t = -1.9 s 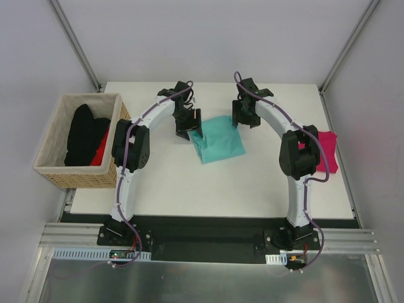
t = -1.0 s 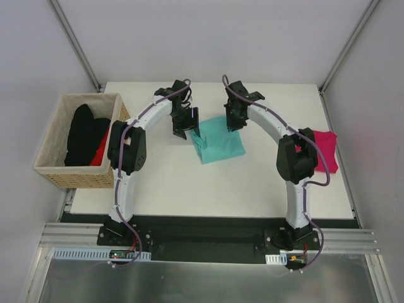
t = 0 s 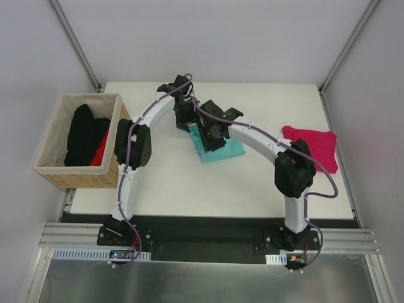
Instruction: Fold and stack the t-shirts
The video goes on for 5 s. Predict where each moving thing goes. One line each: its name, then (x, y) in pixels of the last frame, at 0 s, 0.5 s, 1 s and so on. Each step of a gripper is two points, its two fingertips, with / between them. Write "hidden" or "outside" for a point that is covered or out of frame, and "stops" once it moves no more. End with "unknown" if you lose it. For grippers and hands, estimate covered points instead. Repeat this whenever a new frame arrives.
robot's right gripper: (206, 152)/(212, 150) (200, 157)/(210, 154) (202, 155)/(208, 153) (202, 156)/(208, 154) (207, 159)/(207, 159) (209, 163)/(209, 163) (207, 160)/(211, 158) (199, 157)/(209, 152) (197, 159)/(206, 155) (201, 158)/(203, 157) (205, 159)/(205, 159)

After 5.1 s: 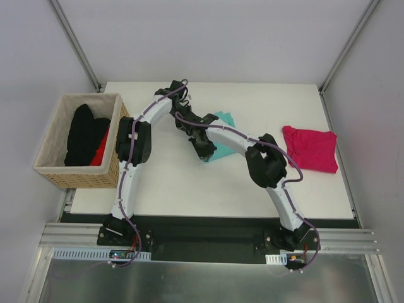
robot's left gripper: (195, 133)/(196, 133) (195, 132)/(196, 132) (192, 133)/(197, 131) (190, 132)/(197, 130) (188, 125)/(195, 123) (185, 123)/(192, 121) (183, 122)/(190, 120) (182, 123)/(189, 122) (185, 124)/(192, 123) (199, 124)/(206, 122) (201, 126)/(208, 124)
robot's right gripper: (207, 160)/(207, 160) (207, 165)/(207, 165) (206, 168)/(209, 166) (202, 158)/(208, 155) (223, 134)/(229, 132) (243, 133)/(246, 133) (241, 145)/(243, 145) (236, 152)/(238, 152) (243, 148)/(249, 147) (279, 131)/(288, 132) (309, 133)/(317, 135)

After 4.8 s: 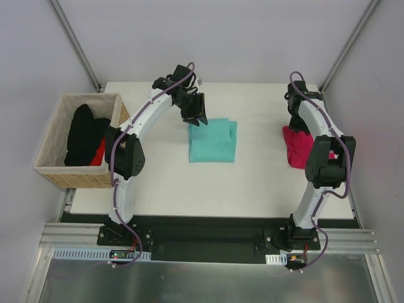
robot's left gripper: (200, 125)/(207, 123) (201, 125)/(208, 124) (199, 128)/(207, 126) (198, 126)/(206, 125) (196, 127)/(204, 125) (188, 131)/(196, 129) (186, 138)/(194, 137) (185, 138)/(193, 137) (183, 139)/(192, 138) (185, 143)/(193, 141) (186, 145)/(193, 143)
robot's right gripper: (299, 133)/(307, 135) (320, 136)/(327, 138) (335, 146)/(342, 149) (337, 151)/(343, 154) (337, 148)/(344, 151) (305, 124)/(316, 127) (275, 126)/(292, 127) (250, 126)/(263, 124) (237, 131)/(250, 127) (233, 132)/(247, 129) (232, 135)/(246, 132)

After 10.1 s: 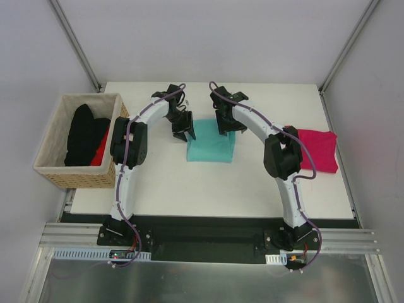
teal t-shirt: (211, 141) (211, 141) (211, 141) (211, 141) (211, 141) (213, 142) (221, 139) (229, 137) (239, 139) (242, 141) (245, 142)
robot's left gripper: (188, 140)/(195, 138) (188, 141)/(195, 138) (188, 142)/(195, 140) (188, 142)/(195, 140) (188, 144)/(195, 141) (192, 144)/(193, 144) (203, 136)/(204, 135) (211, 136)/(211, 136) (221, 140)/(221, 139) (224, 140)/(224, 140) (226, 143)/(227, 143)
robot's right gripper: (228, 135)/(242, 132) (225, 137)/(240, 134) (224, 141)/(238, 139) (225, 145)/(237, 144) (227, 144)/(230, 144) (229, 145)/(229, 145) (239, 142)/(239, 142) (247, 136)/(247, 136) (256, 136)/(257, 136) (261, 136)/(261, 136) (263, 139)/(263, 139)

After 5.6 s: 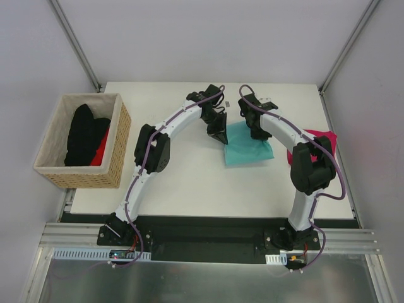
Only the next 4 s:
teal t-shirt: (247, 143) (247, 144) (247, 145) (245, 146) (243, 148) stops
robot's left gripper: (228, 143)/(228, 143) (228, 143)/(228, 143) (227, 144)/(228, 144) (225, 147)/(226, 147) (222, 150)/(223, 150) (218, 151)/(224, 150) (212, 139)/(219, 139) (207, 125)/(213, 124) (201, 124)/(207, 123)
robot's right gripper: (265, 139)/(265, 139) (266, 141)/(266, 141) (266, 141)/(266, 141) (263, 143)/(264, 143) (263, 142)/(266, 142) (268, 136)/(271, 136) (298, 130)/(301, 130) (330, 137)/(332, 138) (341, 145)/(343, 146)

